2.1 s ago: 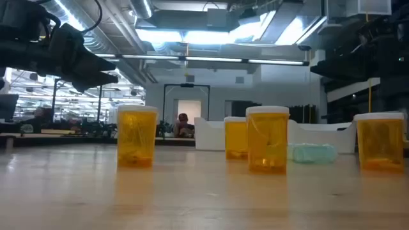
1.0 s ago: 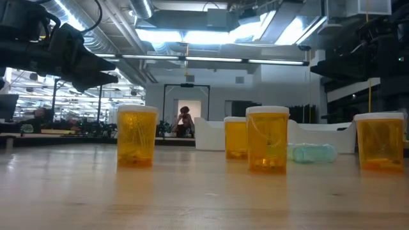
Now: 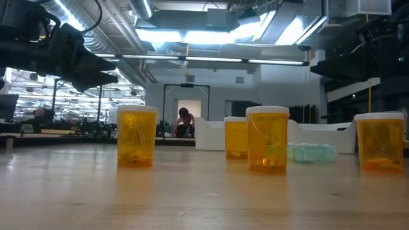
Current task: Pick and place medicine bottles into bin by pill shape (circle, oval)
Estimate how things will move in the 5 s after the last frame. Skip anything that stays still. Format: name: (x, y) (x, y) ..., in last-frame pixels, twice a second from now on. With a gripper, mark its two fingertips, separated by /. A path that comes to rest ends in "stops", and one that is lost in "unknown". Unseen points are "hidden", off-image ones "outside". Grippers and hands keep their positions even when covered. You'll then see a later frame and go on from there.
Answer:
orange pill bottle with white cap: (137, 136) (137, 136) (137, 136) (137, 136) (137, 136) (137, 136) (142, 136) (147, 136) (151, 136) (177, 127) (203, 117)
robot's left gripper: (118, 80)/(116, 68) (118, 79)/(116, 68) (118, 78)/(119, 63) (117, 78)/(120, 61) (123, 27)/(120, 8) (145, 37)/(134, 20) (115, 107)/(88, 98) (153, 130)/(136, 126) (165, 123)/(154, 119) (225, 69)/(231, 60) (213, 102)/(221, 99)
robot's right gripper: (317, 68)/(311, 72) (317, 43)/(311, 65) (317, 42)/(311, 69) (315, 43)/(311, 70) (314, 45)/(311, 71) (314, 46)/(311, 72) (316, 44)/(311, 70) (321, 37)/(313, 66) (322, 36)/(313, 65) (322, 36)/(313, 65) (318, 40)/(311, 67)

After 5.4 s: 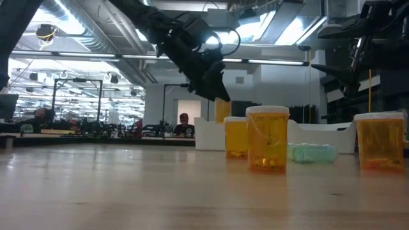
orange pill bottle with white cap: (223, 110) (222, 125) (222, 135) stops
orange pill bottle with white cap: (237, 138) (237, 138) (237, 138) (238, 138) (240, 138) (238, 129) (235, 113) (242, 105) (244, 116) (243, 118) (242, 119)
robot's left gripper: (221, 102)/(229, 100) (219, 104)/(227, 101) (221, 103)/(220, 98) (216, 134)/(209, 136) (236, 137)/(236, 137) (246, 131)/(248, 129) (236, 85)/(239, 82) (245, 100)/(249, 98) (246, 112)/(251, 111) (245, 115)/(250, 114) (242, 116)/(248, 115)

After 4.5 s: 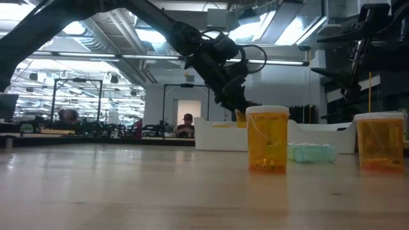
robot's left gripper: (245, 115)/(250, 114) (242, 116)/(248, 115) (243, 115)/(248, 116) (240, 117)/(248, 116) (244, 114)/(252, 113) (244, 102)/(252, 97) (199, 117)/(198, 111) (127, 97)/(114, 92) (178, 79)/(171, 67) (203, 107)/(203, 94) (245, 128)/(249, 124)
robot's right gripper: (316, 44)/(311, 72) (316, 44)/(311, 72) (316, 44)/(311, 72) (316, 44)/(311, 72) (316, 44)/(311, 72) (316, 44)/(311, 72) (318, 42)/(312, 70) (322, 39)/(314, 68) (325, 36)/(316, 66) stops

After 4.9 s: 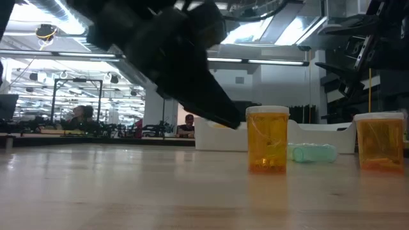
orange pill bottle with white cap: (268, 139) (273, 140) (272, 81) (230, 90) (210, 107) (208, 112) (210, 115) hidden hidden hidden hidden
robot's left gripper: (237, 126)/(237, 121) (275, 126)/(287, 121) (272, 75)/(282, 64) (224, 75)/(232, 70) (210, 101)/(216, 98) (209, 106)/(215, 105) (211, 114)/(217, 113) (211, 114)/(217, 113) (234, 81)/(239, 76) (252, 69)/(258, 61) (259, 57)/(269, 38)
robot's right gripper: (325, 36)/(316, 66) (326, 36)/(316, 66) (327, 35)/(317, 65) (324, 37)/(315, 66) (318, 42)/(312, 69) (317, 42)/(312, 70) (317, 43)/(312, 70) (317, 42)/(312, 70) (317, 43)/(312, 70) (318, 42)/(312, 70) (322, 40)/(313, 68)

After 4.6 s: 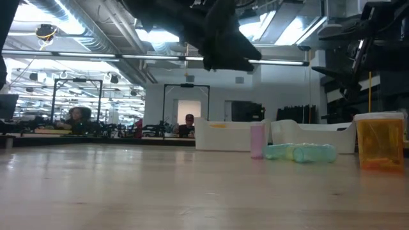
orange pill bottle with white cap: (380, 142) (380, 142) (380, 142) (380, 142) (380, 142) (380, 142) (380, 142) (380, 142) (380, 142) (383, 141) (344, 106)
robot's left gripper: (253, 68)/(260, 58) (259, 54)/(270, 35) (257, 48)/(269, 26) (258, 43)/(266, 18) (250, 57)/(256, 37) (249, 61)/(256, 43) (249, 61)/(256, 43) (249, 61)/(256, 43) (249, 61)/(256, 43) (248, 62)/(256, 44) (251, 35)/(256, 6)
robot's right gripper: (319, 43)/(312, 71) (325, 38)/(315, 66) (335, 27)/(321, 59) outside/(324, 30) outside/(337, 23) (362, 63)/(372, 82) (357, 80)/(370, 99) (363, 113)/(377, 124) (362, 126)/(376, 135) (378, 136)/(389, 141) (358, 92)/(362, 101)

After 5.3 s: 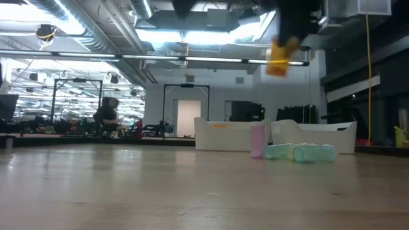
orange pill bottle with white cap: (281, 57) (254, 96) (239, 123) (240, 130) (238, 134) stops
small pink pill bottle: (258, 141) (258, 141) (258, 141) (258, 141) (258, 141) (258, 141) (258, 141) (258, 141) (258, 141) (258, 141) (267, 97)
robot's left gripper: outside outside (190, 6)/outside stops
robot's right gripper: (283, 50)/(289, 58) (231, 82)/(240, 89) (234, 122)/(244, 125) (235, 125)/(246, 127) (239, 110)/(249, 113) (264, 83)/(269, 88) (276, 103)/(275, 108) (270, 131)/(270, 136) (256, 124)/(255, 129) (253, 127)/(252, 130) (254, 98)/(256, 100)

